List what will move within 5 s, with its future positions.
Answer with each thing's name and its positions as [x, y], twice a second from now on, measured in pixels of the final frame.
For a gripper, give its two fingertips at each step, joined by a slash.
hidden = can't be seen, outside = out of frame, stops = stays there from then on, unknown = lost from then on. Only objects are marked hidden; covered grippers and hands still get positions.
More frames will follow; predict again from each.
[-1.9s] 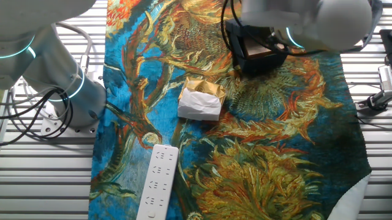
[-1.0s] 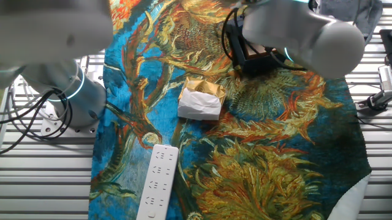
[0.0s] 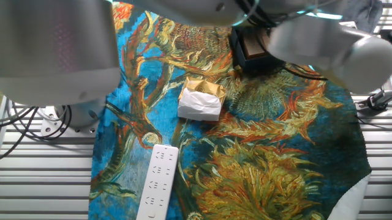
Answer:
gripper: [264, 16]/[266, 25] [263, 15]/[264, 24] [269, 18]/[271, 27] [271, 23]/[273, 32] [272, 25]/[273, 34] [272, 26]/[273, 35] [272, 29]/[274, 37] stops

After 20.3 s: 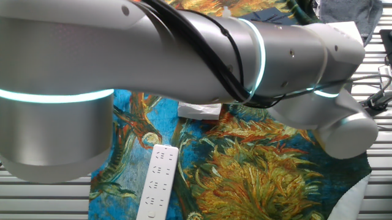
dark blue gift box lid with ribbon bow: [263, 27] [260, 28] hidden [257, 32] stops
gripper: [268, 35]/[269, 43] [268, 36]/[269, 47] [269, 33]/[271, 50] [265, 32]/[270, 50] [265, 33]/[271, 51] stops

